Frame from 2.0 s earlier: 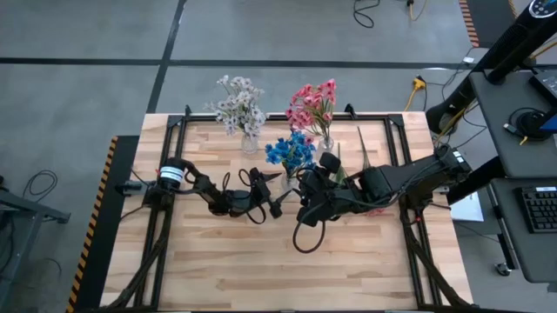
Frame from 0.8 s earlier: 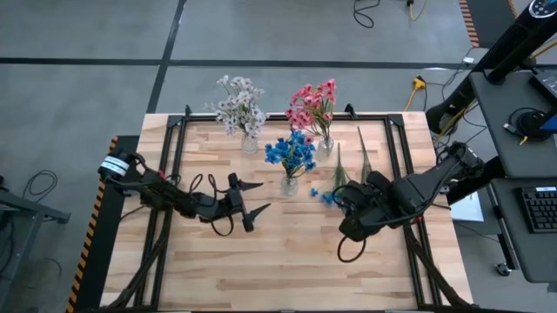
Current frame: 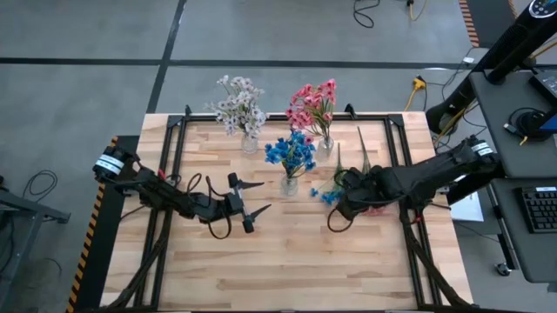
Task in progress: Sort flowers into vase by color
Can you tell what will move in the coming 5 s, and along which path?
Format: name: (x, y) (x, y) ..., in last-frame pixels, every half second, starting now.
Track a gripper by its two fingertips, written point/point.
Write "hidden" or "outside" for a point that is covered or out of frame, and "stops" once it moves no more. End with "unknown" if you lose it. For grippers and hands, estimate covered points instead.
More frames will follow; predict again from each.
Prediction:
blue flower bunch: (337, 184) (337, 184) (337, 184) (339, 186) (342, 187) (346, 188) (350, 195) (356, 209) (356, 233) (349, 243) (347, 242)
robot's left gripper: (265, 185)/(271, 204) (266, 183)/(273, 202) (265, 182)/(272, 200) (265, 182)/(272, 201) (265, 182)/(272, 201) (265, 185)/(272, 204) (274, 198)/(280, 217) (281, 205)/(285, 225) (288, 214)/(289, 237) (306, 218)/(306, 239) (310, 220)/(310, 235)
robot's right gripper: (347, 198)/(356, 188) (341, 176)/(351, 170) (337, 165)/(348, 161) (335, 166)/(346, 162) (338, 169)/(344, 167) (339, 170)/(339, 170) (337, 176)/(337, 176) (340, 189)/(341, 188) (337, 220)/(337, 220) (324, 234)/(324, 234) (322, 233)/(322, 232)

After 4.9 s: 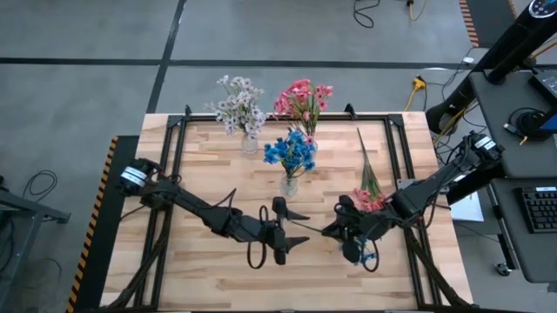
blue flower bunch: (346, 243) (348, 238) (347, 229) (337, 203) (329, 196) (327, 204) (323, 212) (323, 215) (322, 213) (326, 212) (331, 211)
robot's left gripper: (310, 218)/(310, 236) (310, 227)/(310, 227) (308, 221)/(308, 221) (298, 209)/(298, 209) (295, 213)/(295, 213) (287, 219)/(287, 219) (286, 228)/(286, 228) (288, 235)/(288, 235) (290, 238)/(290, 238) (291, 241)/(291, 241) (292, 248)/(292, 251)
robot's right gripper: (322, 233)/(322, 232) (321, 233)/(321, 232) (322, 228)/(322, 223) (333, 214)/(332, 205) (332, 230)/(330, 222) (311, 254)/(314, 247) (301, 238)/(307, 230) (294, 235)/(301, 229) (288, 230)/(293, 225) (290, 226)/(291, 225) (295, 225)/(295, 224)

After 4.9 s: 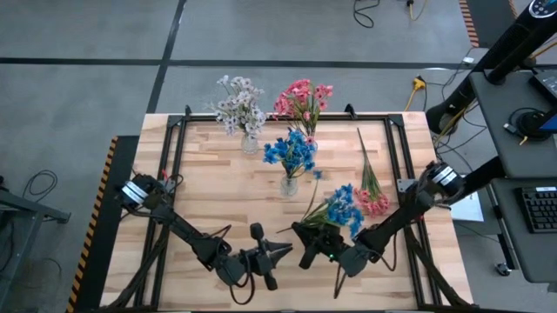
blue flower bunch: (330, 211) (338, 208) (317, 206) (312, 203) (332, 189) (332, 189) (329, 189) (327, 188) (326, 186) (327, 184) (327, 180)
robot's left gripper: (293, 246)/(293, 247) (279, 287)/(277, 290) (287, 247)/(286, 249) (274, 206)/(275, 208) (279, 182)/(284, 196) (279, 175)/(286, 193) (278, 175)/(286, 194) (278, 174)/(286, 193) (287, 175)/(295, 194) (288, 173)/(295, 189) (288, 174)/(295, 188)
robot's right gripper: (293, 224)/(293, 224) (311, 220)/(311, 219) (309, 214)/(309, 213) (296, 210)/(296, 209) (313, 195)/(313, 194) (315, 193)/(315, 192) (313, 195)/(313, 194) (313, 195)/(313, 194) (312, 192)/(312, 191) stops

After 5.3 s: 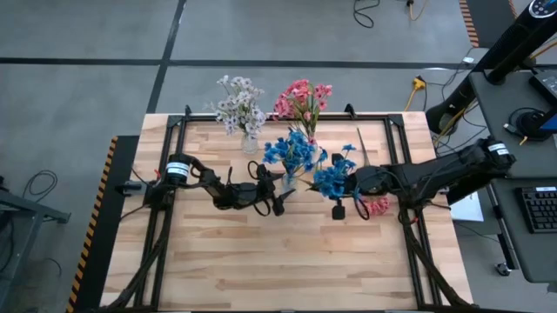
blue flower bunch: (326, 177) (314, 171) (303, 165) (299, 162) (296, 162) (294, 162) stops
robot's right gripper: (309, 187)/(309, 186) (299, 179)/(299, 178) (293, 173)/(293, 172) (292, 173)/(292, 172) (291, 174)/(291, 173) (290, 176)/(290, 175) (290, 177)/(290, 176) (293, 177)/(295, 171) (297, 178)/(299, 167) (294, 180)/(296, 168) (290, 178)/(292, 172)

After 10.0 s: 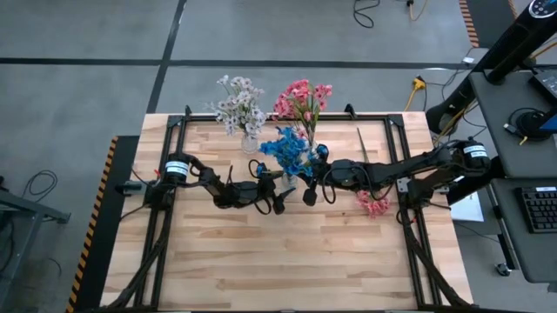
robot's right gripper: (290, 172)/(290, 171) (292, 174)/(292, 174) (294, 176)/(296, 168) (294, 174)/(298, 162) (292, 171)/(295, 162) (293, 167)/(293, 166) (292, 165)/(292, 165) (293, 165)/(293, 164) (295, 173)/(298, 162) (301, 177)/(306, 161) (288, 172)/(293, 160)

